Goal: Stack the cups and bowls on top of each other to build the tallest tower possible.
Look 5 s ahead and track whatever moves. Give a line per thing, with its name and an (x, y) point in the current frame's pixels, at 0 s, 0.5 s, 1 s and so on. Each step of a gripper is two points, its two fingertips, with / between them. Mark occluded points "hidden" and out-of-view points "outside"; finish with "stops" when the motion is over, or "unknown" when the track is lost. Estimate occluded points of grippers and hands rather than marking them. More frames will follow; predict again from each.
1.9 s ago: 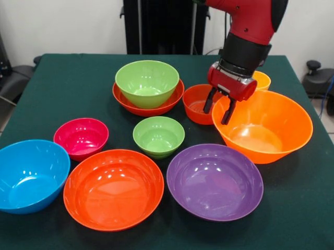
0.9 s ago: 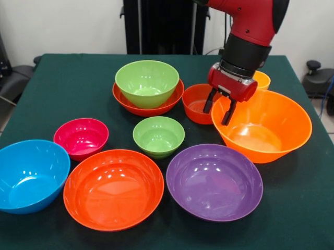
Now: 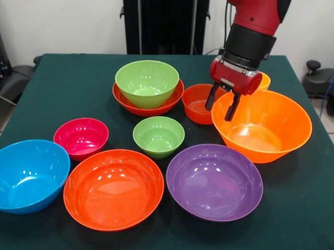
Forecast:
gripper: (225, 120)/(211, 112) (227, 116)/(212, 108) (226, 116)/(211, 108) (223, 115)/(208, 107) (212, 110)/(212, 110) (209, 108)/(209, 108) (212, 107)/(212, 107) (219, 101)/(212, 98) (221, 99)/(206, 91) (214, 98)/(200, 90) (215, 100)/(201, 91)

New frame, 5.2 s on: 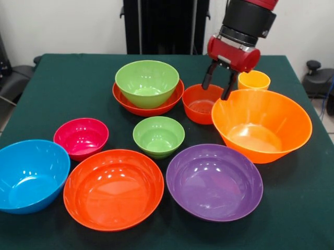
large orange bowl: (261, 126) (261, 126) (259, 125) (257, 123) (260, 122) (266, 125) (274, 127) stops
gripper: (221, 99)/(207, 91) (230, 100)/(216, 92) (223, 111)/(209, 102) (217, 118)/(204, 108) (220, 120)/(207, 111) (226, 122)/(212, 113) (238, 126)/(224, 117) (235, 127)/(222, 117) (234, 126)/(220, 117) (235, 125)/(221, 116) (238, 123)/(223, 114)

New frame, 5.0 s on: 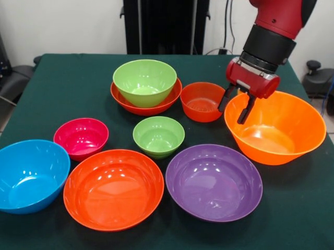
large orange bowl: (275, 128) (275, 128) (275, 128) (275, 132) (275, 140) (275, 140) (274, 136) (265, 127) (242, 114) (235, 111) (233, 109)
gripper: (238, 123)/(223, 114) (237, 122)/(223, 113) (237, 122)/(222, 113) (234, 121)/(222, 113) (227, 117)/(227, 117) (227, 116)/(227, 116) (230, 113)/(230, 113) (228, 93)/(228, 93) (220, 74)/(220, 74) (220, 63)/(220, 63) (220, 50)/(220, 50)

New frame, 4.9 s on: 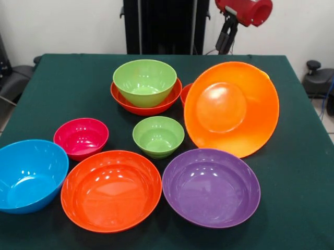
large orange bowl: (231, 110) (240, 104) (234, 108) (238, 106) stops
gripper: (221, 52)/(221, 52) (214, 42)/(214, 42) (216, 43)/(216, 43) (221, 44)/(221, 44) (222, 38)/(222, 38) (227, 29)/(227, 29) (232, 28)/(232, 28) (228, 31)/(226, 29) (232, 34)/(219, 25) (230, 34)/(218, 25) (237, 48)/(223, 37)

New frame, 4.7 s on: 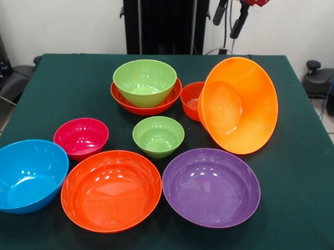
gripper: (230, 36)/(217, 26) (241, 53)/(227, 42) (245, 65)/(231, 54) (237, 67)/(224, 55) (228, 68)/(217, 56) (221, 74)/(210, 61) (218, 82)/(207, 69) (217, 83)/(206, 69) (217, 83)/(206, 69) (217, 86)/(205, 73) (215, 98)/(203, 85)

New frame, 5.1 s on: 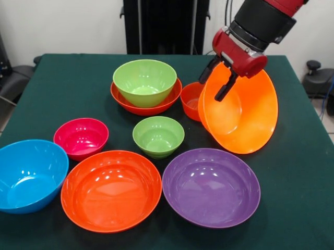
gripper: (215, 98)/(203, 86) (211, 103)/(199, 90) (212, 103)/(200, 91) (211, 102)/(199, 89) (205, 96)/(193, 84) (201, 89)/(190, 77) (201, 87)/(190, 74) (200, 87)/(189, 74) (199, 85)/(190, 76) (194, 81)/(194, 81) (194, 81)/(194, 81)

